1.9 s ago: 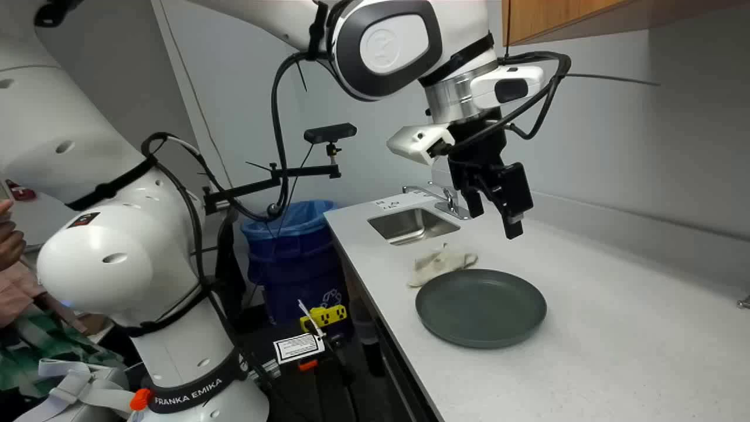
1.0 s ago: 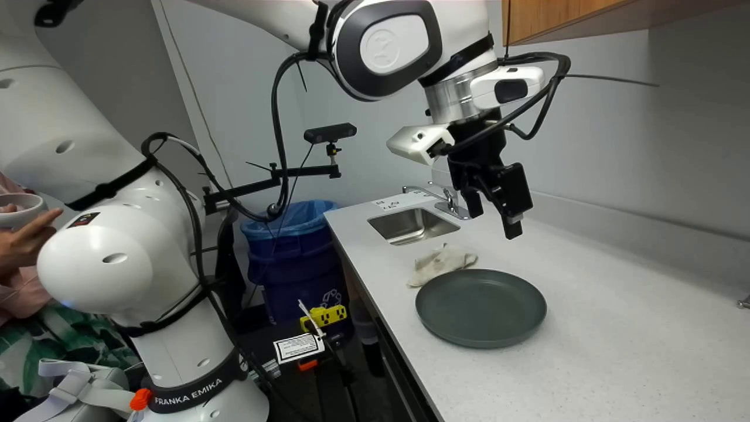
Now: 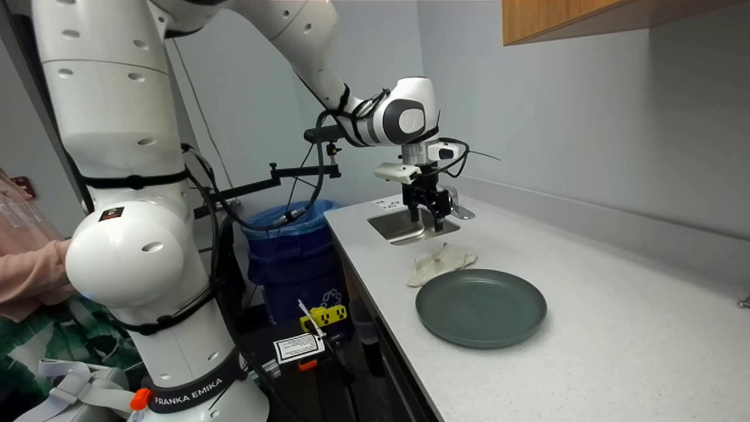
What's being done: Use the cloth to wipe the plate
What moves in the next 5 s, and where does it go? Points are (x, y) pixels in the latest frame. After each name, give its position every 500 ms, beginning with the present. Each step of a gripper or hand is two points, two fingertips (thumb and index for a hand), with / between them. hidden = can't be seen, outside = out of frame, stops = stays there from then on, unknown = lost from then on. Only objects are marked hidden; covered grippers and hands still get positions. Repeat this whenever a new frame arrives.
operator's hand: outside outside outside (86, 234)/(114, 244) (88, 243)/(116, 252) outside (94, 244)/(122, 253) (49, 219)/(80, 232) (12, 217)/(41, 230) (32, 223)/(59, 238) (70, 229)/(96, 247)
gripper: (440, 231)/(417, 222) (431, 232)/(412, 226) (434, 234)/(415, 227) (442, 243)/(422, 237) (456, 250)/(435, 245) (453, 263)/(434, 256) (453, 264)/(439, 259) (445, 256)/(441, 255) (440, 250)/(438, 249) (439, 244)/(437, 243) (448, 250)/(446, 249)

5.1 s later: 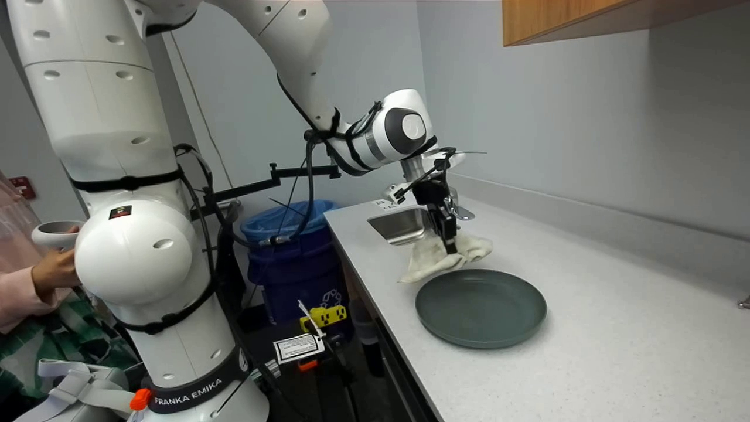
white cloth: (444, 256) (475, 288) (475, 298) (467, 293) (483, 311) (495, 319) (485, 313) (471, 289) (457, 263) (486, 279) (496, 285)
dark green plate: (480, 308) (480, 308) (480, 308) (481, 309) (493, 320) (505, 331) (505, 331) (494, 310) (482, 287) stops
operator's hand: (75, 230)/(101, 249) outside outside outside (66, 267)/(97, 286) (63, 265)/(94, 282) outside outside outside outside outside
gripper: (453, 252)/(451, 251) (490, 289)/(488, 287) (487, 300)/(486, 298) (471, 288)/(469, 287) (492, 316)/(490, 315) (513, 327)/(512, 326) (495, 318)/(494, 318) (475, 283)/(474, 281) (459, 260)/(458, 258) (499, 279)/(496, 278) (503, 286)/(501, 286)

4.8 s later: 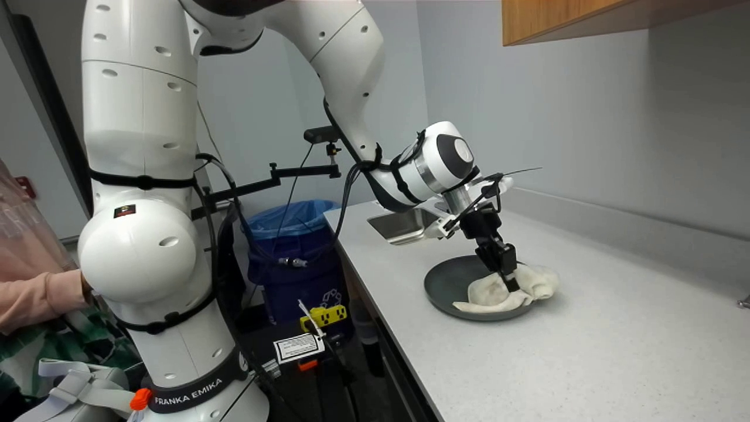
white cloth: (507, 290) (480, 277) (483, 281) (488, 286) (480, 280) (473, 274) (493, 286) (490, 285) (471, 275) (486, 284) (490, 290)
gripper: (514, 289)/(512, 289) (485, 276)/(483, 275) (481, 270)/(479, 268) (513, 294)/(511, 294) (484, 279)/(482, 278) (465, 265)/(463, 264) (513, 289)/(511, 288) (498, 288)/(495, 287) (469, 268)/(467, 267) (495, 286)/(492, 286) (507, 293)/(506, 293)

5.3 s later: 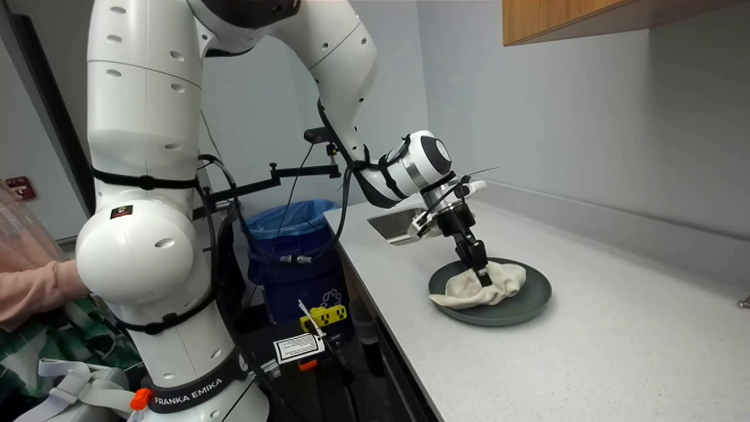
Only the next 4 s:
white cloth: (479, 286) (467, 264) (454, 242) (442, 223) (439, 252) stops
operator's hand: outside outside outside outside outside (53, 170)/(84, 179) (19, 163)/(56, 169) outside outside
gripper: (488, 284)/(487, 284) (473, 261)/(471, 260) (463, 224)/(461, 223) (446, 217)/(440, 214) (449, 220)/(431, 211) (465, 225)/(442, 219) (463, 215)/(440, 212) (452, 210)/(432, 207) (451, 211)/(431, 207)

